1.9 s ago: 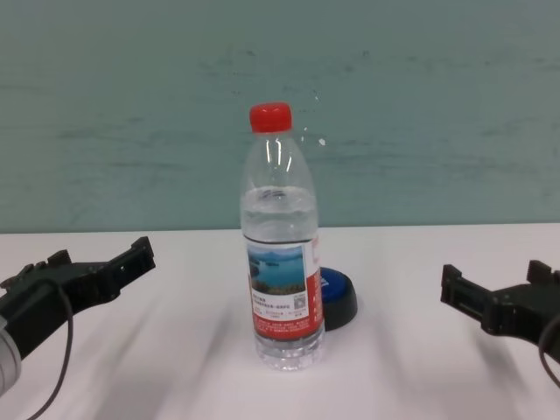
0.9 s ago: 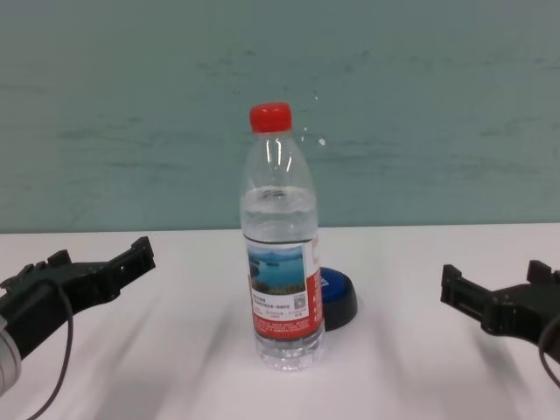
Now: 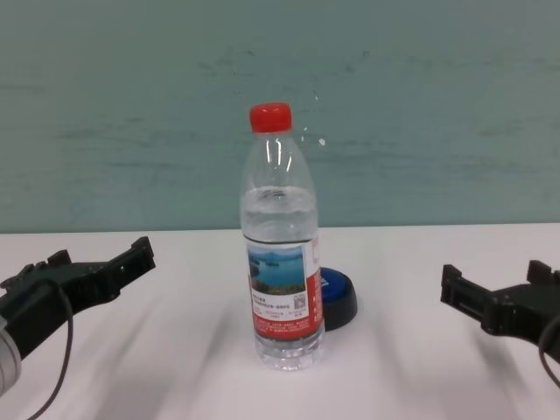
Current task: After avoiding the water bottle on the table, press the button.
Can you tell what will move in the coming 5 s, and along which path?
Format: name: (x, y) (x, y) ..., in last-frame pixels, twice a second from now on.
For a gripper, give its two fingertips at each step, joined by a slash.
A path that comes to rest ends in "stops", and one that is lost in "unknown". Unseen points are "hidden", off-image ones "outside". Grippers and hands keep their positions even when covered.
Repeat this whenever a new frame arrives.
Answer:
robot's left gripper: (40, 239)/(121, 247) (37, 243)/(118, 251) (24, 245)/(107, 254) (7, 239)/(93, 251) (8, 238)/(95, 252) (22, 241)/(109, 259) (43, 250)/(130, 273) (73, 269)/(159, 297) (98, 277)/(182, 305) (115, 279)/(197, 307) (127, 274)/(209, 302)

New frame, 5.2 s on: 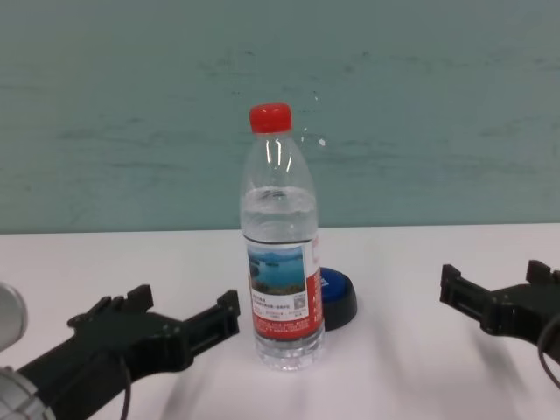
robot's left gripper: (132, 269)/(213, 296) (144, 255)/(225, 281) (151, 248)/(231, 274) (155, 251)/(235, 278) (159, 255)/(238, 282) (161, 255)/(240, 282) (163, 255)/(241, 282) (160, 255)/(238, 282) (140, 254)/(219, 279) (97, 246)/(177, 269) (71, 231)/(151, 251)

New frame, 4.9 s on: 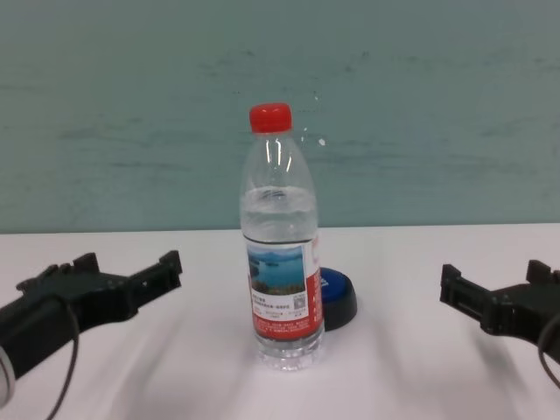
robot's left gripper: (74, 235)/(154, 254) (67, 220)/(146, 239) (68, 214)/(146, 233) (73, 210)/(150, 228) (83, 208)/(159, 226) (99, 207)/(172, 225) (112, 199)/(184, 219) (119, 193)/(189, 214) (124, 189)/(192, 210) (128, 183)/(196, 204) (136, 178)/(204, 198)

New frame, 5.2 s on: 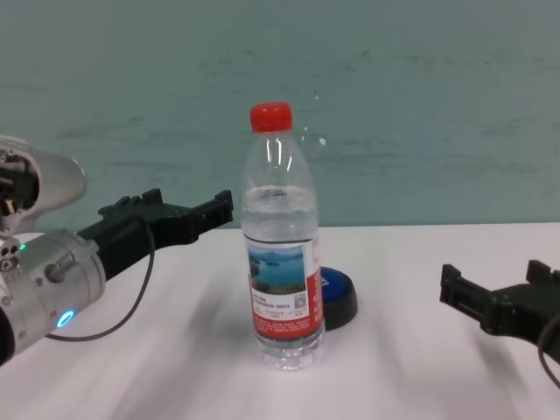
robot's left gripper: (141, 177)/(209, 197) (150, 176)/(217, 198) (152, 175)/(218, 198) (156, 173)/(221, 196) (159, 172)/(224, 196) (159, 172)/(223, 196) (161, 175)/(224, 198) (159, 175)/(222, 197) (140, 173)/(204, 193) (102, 170)/(167, 187) (63, 169)/(131, 184)

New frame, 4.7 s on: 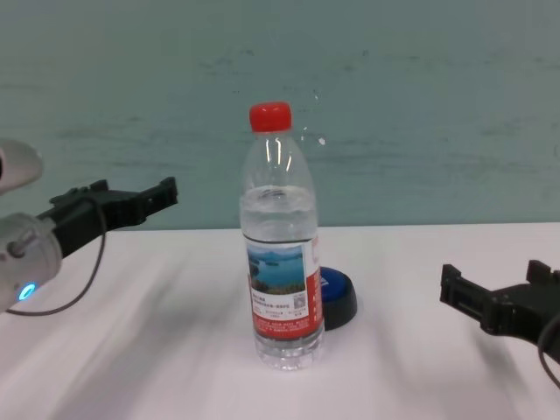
robot's left gripper: (85, 169)/(152, 185) (50, 170)/(120, 184) (26, 169)/(100, 184) (15, 176)/(92, 189) (13, 185)/(94, 199) (25, 193)/(107, 207) (37, 201)/(119, 217) stops
robot's right gripper: (439, 262)/(517, 262) (439, 262)/(517, 262) (439, 262)/(517, 262) (439, 262)/(517, 262) (439, 262)/(517, 262) (439, 262)/(517, 262) (439, 262)/(517, 262) (446, 254)/(525, 253) (462, 230)/(539, 226) (459, 212)/(532, 205) (454, 203)/(524, 195)

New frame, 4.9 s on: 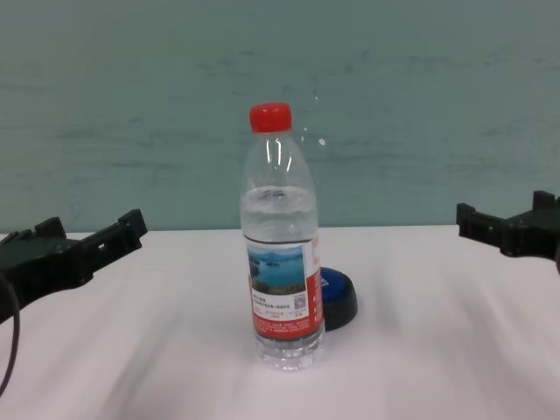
robot's right gripper: (455, 204)/(525, 196) (450, 200)/(518, 192) (441, 200)/(506, 191) (426, 198)/(488, 188) (405, 195)/(465, 184) (387, 197)/(444, 185) (368, 196)/(423, 185) (351, 198)/(407, 188) (336, 204)/(393, 194) (324, 211)/(381, 201) (317, 219)/(373, 209)

